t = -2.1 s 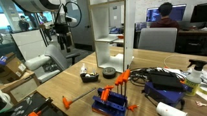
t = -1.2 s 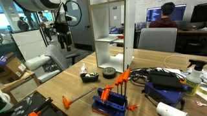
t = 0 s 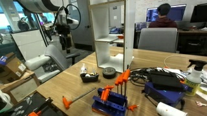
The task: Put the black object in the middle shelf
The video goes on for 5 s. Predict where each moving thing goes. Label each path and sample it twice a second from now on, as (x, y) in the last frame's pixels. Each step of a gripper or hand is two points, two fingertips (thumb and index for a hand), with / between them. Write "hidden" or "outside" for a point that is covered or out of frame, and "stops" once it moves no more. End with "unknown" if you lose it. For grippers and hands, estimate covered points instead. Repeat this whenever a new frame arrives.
gripper: (69, 53)/(65, 50) (69, 52)/(68, 48) (74, 49)/(74, 44) (76, 54)/(77, 49) (79, 61)/(81, 56) (83, 68)/(85, 63) (87, 73)/(88, 68) (90, 75)/(91, 70) (91, 81)/(92, 75) (92, 83)/(92, 78) (93, 82)/(93, 79)

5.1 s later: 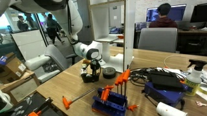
black plastic container: (90, 78) (90, 73) (90, 68) (88, 60) (86, 52) (84, 42) (83, 39) (91, 38) (97, 34) (100, 33) (102, 33)
human hand: outside outside outside outside outside outside outside outside (1, 32)/(3, 34) (3, 30)/(5, 32) (6, 31)/(6, 33)
gripper: (93, 82)/(93, 79) (95, 78)/(95, 75) (93, 73)/(93, 70) (92, 66)/(91, 63) (93, 54)/(91, 53) (90, 42)/(87, 41) (90, 40)/(87, 39) (97, 39)/(93, 38) (103, 34)/(100, 33) (104, 33)/(101, 32) (107, 32)/(104, 31)

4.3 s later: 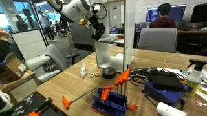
black plastic container: (99, 33) (101, 33) (104, 33) (106, 34) (108, 35) (108, 35) (107, 35) stops
human hand: (2, 30)/(5, 32) (5, 31)/(6, 33) (8, 31)/(7, 34) (11, 32)/(8, 35) (10, 32)/(7, 35) (6, 33)/(4, 36) (1, 34)/(2, 37) outside outside outside outside
gripper: (104, 33)/(100, 32) (107, 32)/(103, 31) (109, 32)/(106, 31) (110, 33)/(106, 31) (110, 34)/(106, 32) (109, 34)/(105, 33) (108, 36)/(104, 35) (107, 39)/(103, 37) (106, 40)/(101, 38) (102, 39)/(98, 38) (93, 38)/(88, 37)

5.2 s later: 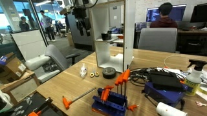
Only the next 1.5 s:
gripper: (89, 36)/(83, 36) (78, 35)/(69, 35) (70, 33)/(58, 35) (69, 34)/(58, 35)

